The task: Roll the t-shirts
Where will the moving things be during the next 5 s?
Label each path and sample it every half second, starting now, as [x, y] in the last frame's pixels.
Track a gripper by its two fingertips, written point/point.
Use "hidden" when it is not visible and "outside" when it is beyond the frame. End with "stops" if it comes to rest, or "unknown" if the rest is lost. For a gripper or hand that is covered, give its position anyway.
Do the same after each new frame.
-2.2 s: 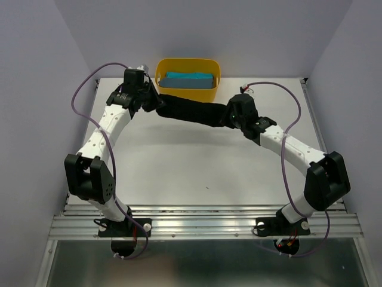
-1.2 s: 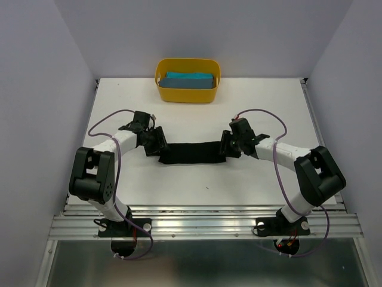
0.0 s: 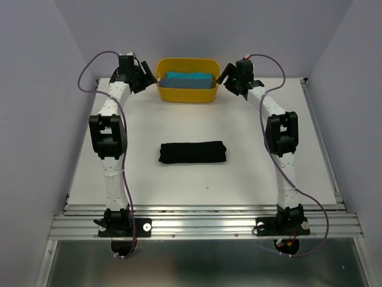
yellow plastic basket: [187, 81] [187, 81] [189, 81] [191, 90] [191, 102] [191, 107] stops
grey-blue rolled t-shirt: [186, 84] [186, 84] [188, 86] [188, 95] [189, 108] [190, 112] stops
teal rolled t-shirt: [189, 77] [189, 77] [191, 77] [192, 86] [192, 98] [191, 103] stops
robot's left gripper: [146, 88]/[157, 81] [156, 86]/[163, 81] [159, 86]/[161, 85] [159, 97]/[161, 96] [159, 111]/[161, 110] [151, 112]/[165, 105] [133, 123]/[150, 115] [148, 165]/[162, 155] [156, 163]/[166, 153] [161, 160]/[168, 151] [163, 159]/[171, 149]
robot's right gripper: [218, 81]/[229, 88] [218, 81]/[220, 82] [219, 82]/[219, 83] [221, 91]/[221, 92] [223, 104]/[223, 104] [219, 100]/[229, 106] [224, 128]/[236, 135] [223, 146]/[234, 153] [220, 151]/[230, 158] [216, 153]/[224, 160] [217, 150]/[224, 157]

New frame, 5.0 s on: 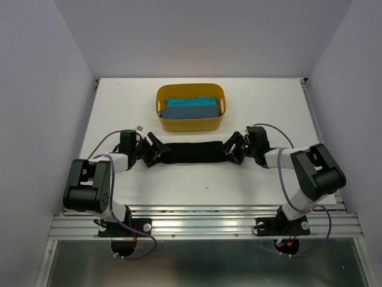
black rolled t-shirt: [193, 152] [194, 152] [195, 146] [196, 125] [191, 95] [190, 95] [190, 96] [190, 95] [190, 92] [190, 92] [190, 95]
robot's left gripper: [163, 159]/[171, 149] [167, 154]/[169, 152] [169, 147]/[171, 145] [166, 123]/[168, 122] [161, 88]/[164, 86] [163, 97]/[166, 96] [165, 97]/[167, 96] [165, 96]/[167, 95] [164, 86]/[166, 84] [165, 94]/[167, 93] [165, 97]/[172, 94]
robot's right gripper: [217, 150]/[224, 157] [220, 151]/[221, 153] [222, 149]/[223, 150] [226, 124]/[227, 125] [218, 91]/[220, 92] [215, 97]/[216, 98] [213, 96]/[215, 97] [214, 95]/[216, 96] [216, 87]/[217, 88] [214, 96]/[216, 97] [214, 95]/[216, 96]

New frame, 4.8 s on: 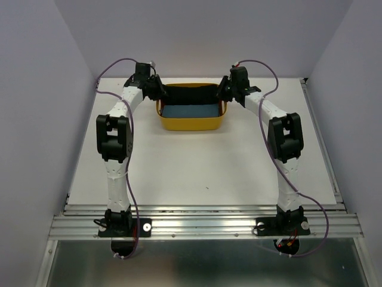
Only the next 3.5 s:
robot's left gripper: [165, 97]/[167, 96] [164, 97]/[175, 93] [161, 90]/[173, 85] [172, 82]/[172, 82] [176, 98]/[176, 98] [173, 77]/[173, 77] [154, 87]/[167, 84] [140, 113]/[153, 110]
robot's right gripper: [214, 95]/[216, 96] [210, 92]/[218, 95] [215, 78]/[229, 84] [215, 83]/[216, 84] [212, 92]/[214, 93] [215, 71]/[231, 77] [247, 105]/[267, 111] [271, 133]/[290, 143]

